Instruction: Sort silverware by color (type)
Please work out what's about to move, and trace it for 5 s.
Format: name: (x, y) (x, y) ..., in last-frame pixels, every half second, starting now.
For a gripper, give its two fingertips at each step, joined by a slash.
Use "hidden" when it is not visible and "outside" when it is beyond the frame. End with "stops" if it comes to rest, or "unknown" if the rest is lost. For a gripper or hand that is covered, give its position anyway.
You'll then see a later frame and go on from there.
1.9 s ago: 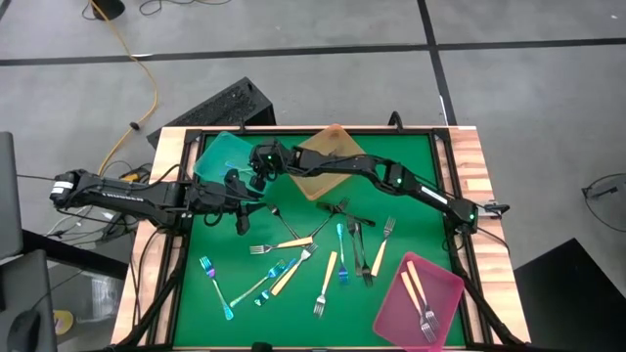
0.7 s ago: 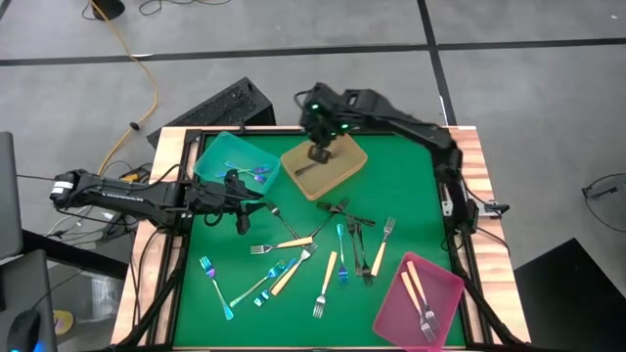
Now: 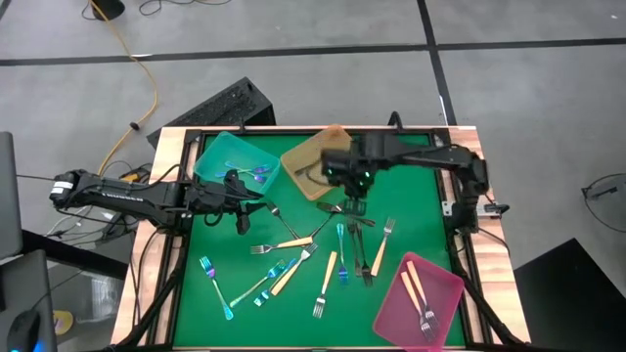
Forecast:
black fork: (364, 255) (364, 255) (364, 255) (364, 255) (364, 255) (364, 255) (364, 255) (363, 255) (357, 243) (347, 224) (337, 202)
wooden-handled fork: (382, 246) (382, 246) (382, 246) (382, 246) (382, 246) (382, 246) (382, 246) (382, 244) (382, 240) (382, 234) (382, 229)
robot's right gripper: (354, 193)/(355, 190) (370, 235)/(372, 232) (363, 250)/(366, 248) (360, 256)/(368, 249) (357, 258)/(366, 251) (362, 262)/(370, 255) (365, 261)/(370, 257) (365, 259)/(366, 259) (357, 255)/(357, 254) (345, 238)/(345, 238) (343, 201)/(343, 200)

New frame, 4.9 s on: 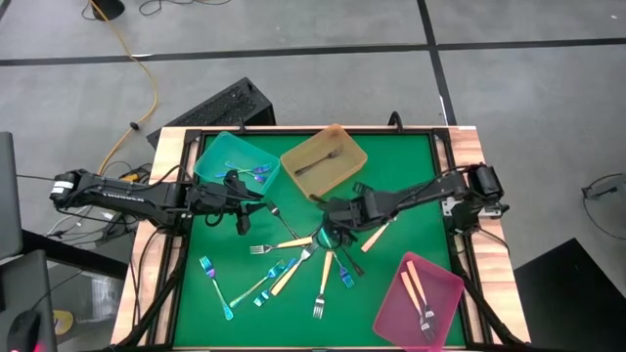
black fork: (338, 209) (332, 176) (327, 149) (323, 148) (325, 159) (329, 164) (329, 166) stops
robot's right gripper: (345, 210)/(345, 209) (341, 163)/(341, 162) (334, 146)/(334, 146) (326, 150)/(326, 149) (329, 159)/(329, 159) (332, 165)/(332, 165) (334, 170)/(334, 169) stops

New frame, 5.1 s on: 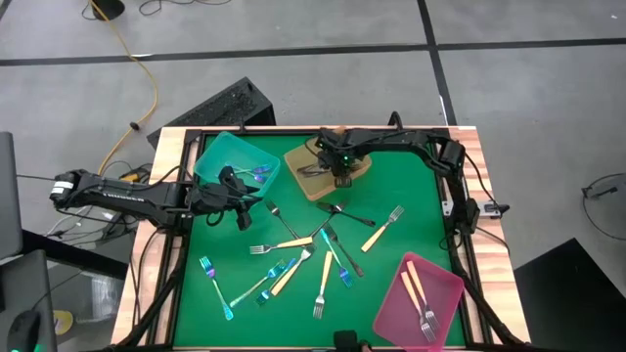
robot's right gripper: (336, 173)/(336, 164) (333, 161)/(332, 151) (355, 147)/(355, 138) (370, 133)/(373, 123) (394, 165)/(397, 156) (393, 212)/(395, 203) (376, 237)/(375, 227) (375, 243)/(372, 234) (371, 244)/(369, 239) (369, 242)/(368, 238) (358, 229)/(358, 224)

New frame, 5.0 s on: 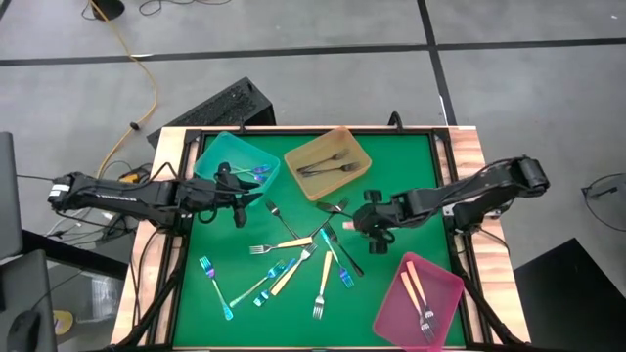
wooden-handled fork: (375, 224) (382, 236) (390, 248) (399, 279) (401, 303) (407, 310) (409, 308) stops
robot's right gripper: (358, 229)/(358, 224) (357, 200)/(358, 197) (375, 226)/(378, 223) (392, 272)/(395, 270) (391, 295)/(394, 294) (406, 300)/(410, 299) (408, 286)/(413, 285) (406, 296)/(411, 295) stops

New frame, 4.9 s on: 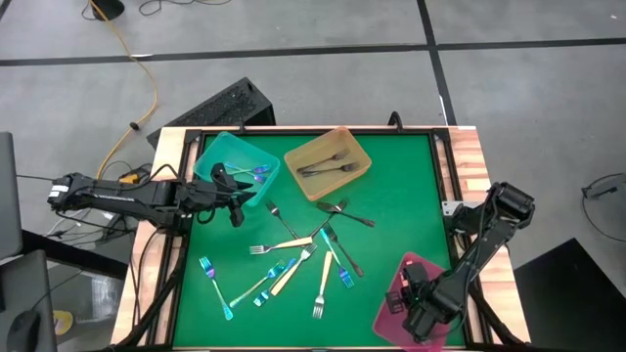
robot's right gripper: (406, 294)/(412, 292) (405, 293)/(410, 292) (402, 295)/(407, 294) (401, 294)/(408, 292) (398, 296)/(409, 292) (399, 298)/(410, 293) (397, 284)/(406, 279) (360, 241)/(368, 233) (335, 252)/(341, 242) (336, 264)/(342, 255) (334, 267)/(339, 259)

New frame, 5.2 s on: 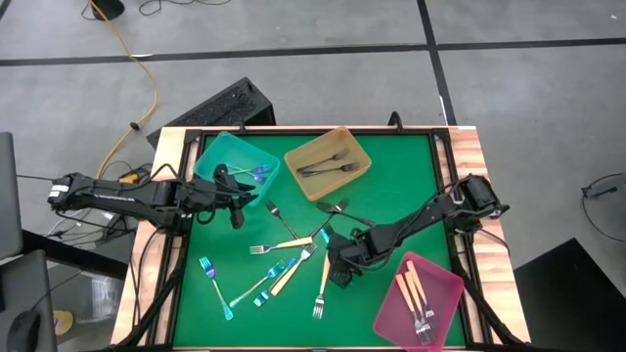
iridescent blue fork: (336, 258) (337, 256) (339, 254) (335, 241) (322, 218) (306, 193) (286, 175) (261, 166) (260, 164) stops
robot's right gripper: (335, 266)/(339, 258) (340, 261)/(341, 259) (341, 260)/(341, 259) (339, 246)/(339, 245) (322, 222)/(322, 221) (309, 197)/(309, 197) (290, 178)/(291, 178) (267, 171)/(267, 170) (255, 158)/(255, 157) (249, 157)/(249, 156) (250, 155)/(250, 155)

